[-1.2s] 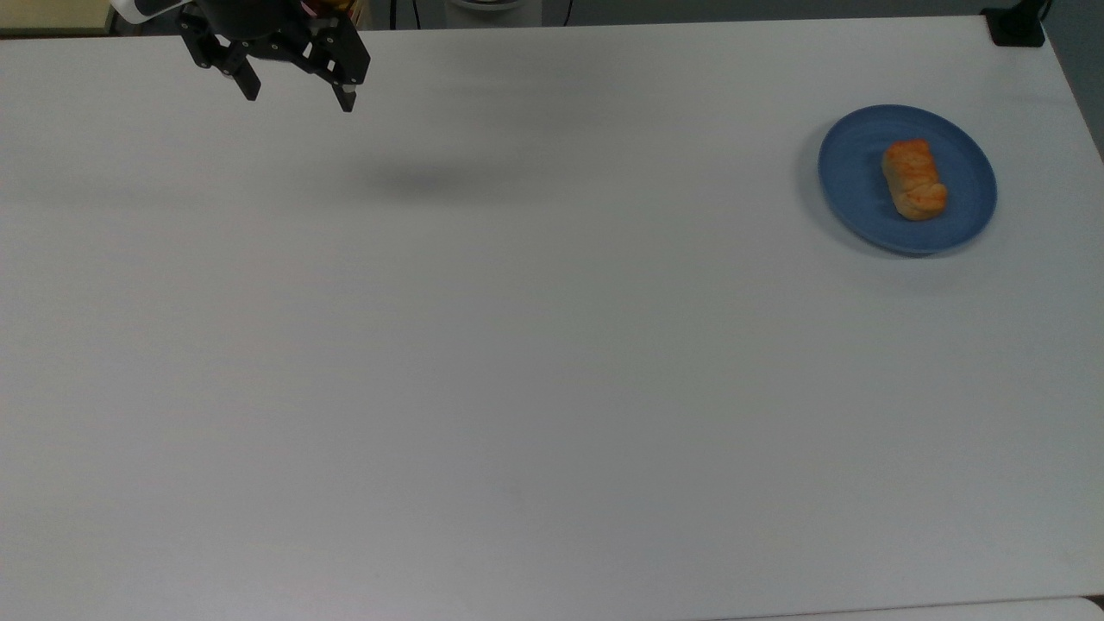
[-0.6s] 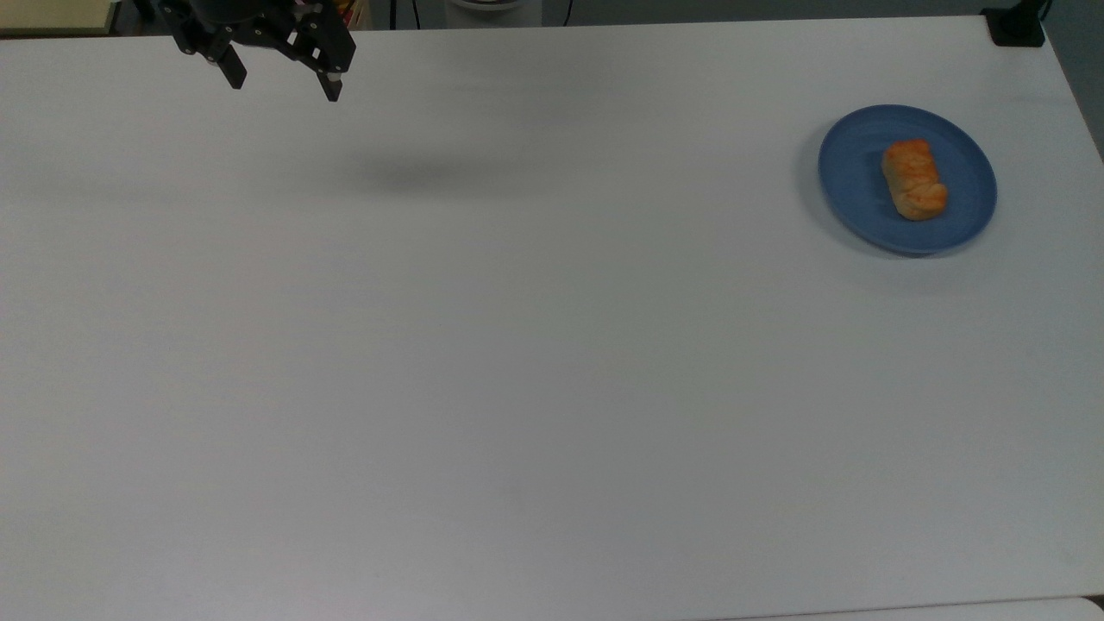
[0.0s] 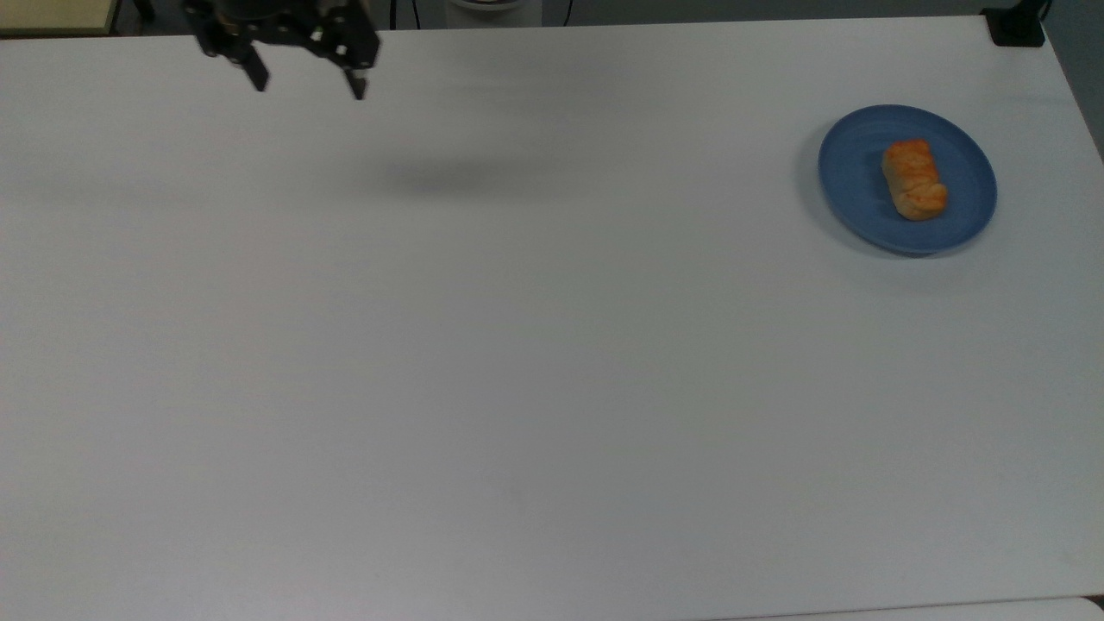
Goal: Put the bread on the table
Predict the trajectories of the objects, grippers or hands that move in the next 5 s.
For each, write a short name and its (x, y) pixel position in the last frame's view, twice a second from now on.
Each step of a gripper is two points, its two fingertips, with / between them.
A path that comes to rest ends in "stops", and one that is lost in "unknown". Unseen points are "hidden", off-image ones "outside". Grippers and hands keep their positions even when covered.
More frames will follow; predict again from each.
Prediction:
golden bread roll: (916, 179) (916, 179) (916, 179) (916, 179) (916, 179) (918, 179) (926, 172) (906, 151) (789, 145) (527, 190) (458, 251)
gripper: (268, 84)/(356, 92) (492, 91)/(586, 89) (786, 126)/(879, 119) (883, 143)/(968, 132) (893, 184)/(969, 174) (897, 188)/(969, 183) (916, 189)/(946, 186) (923, 153)/(936, 151) (787, 155)/(798, 154) (508, 201)/(520, 200) (390, 247)/(400, 247)

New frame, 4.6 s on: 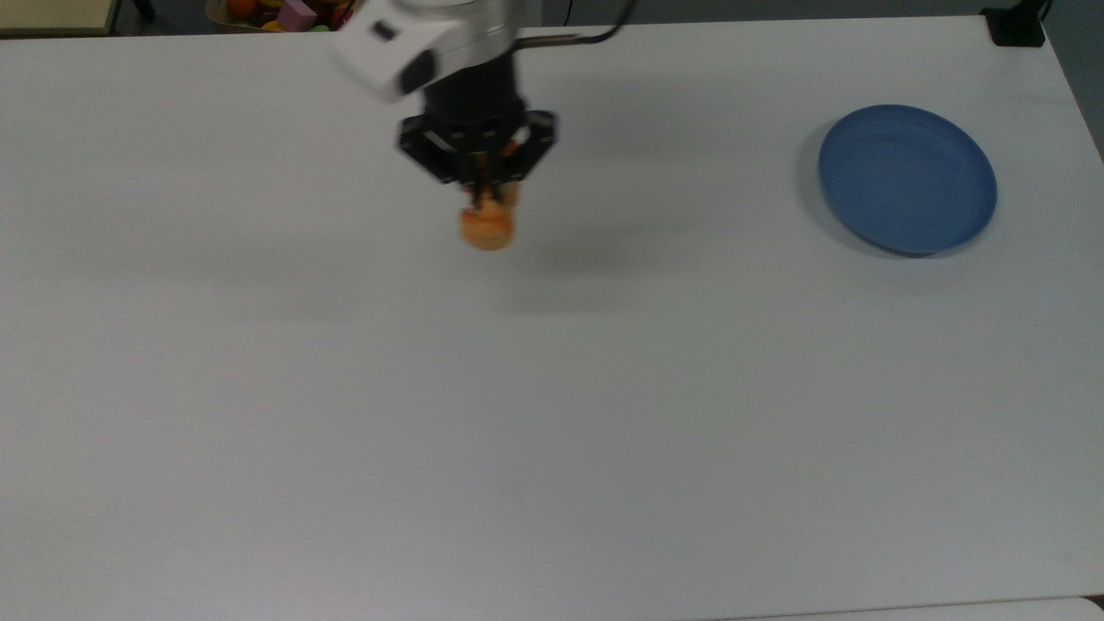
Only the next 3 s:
golden bread roll: (492, 197) (453, 259) (419, 319) stops
gripper: (478, 206)/(490, 205) (392, 257)/(402, 257) (408, 326)/(422, 326) (396, 333)/(451, 332) (373, 323)/(450, 323) (296, 163)/(383, 166) (233, 77)/(318, 100)

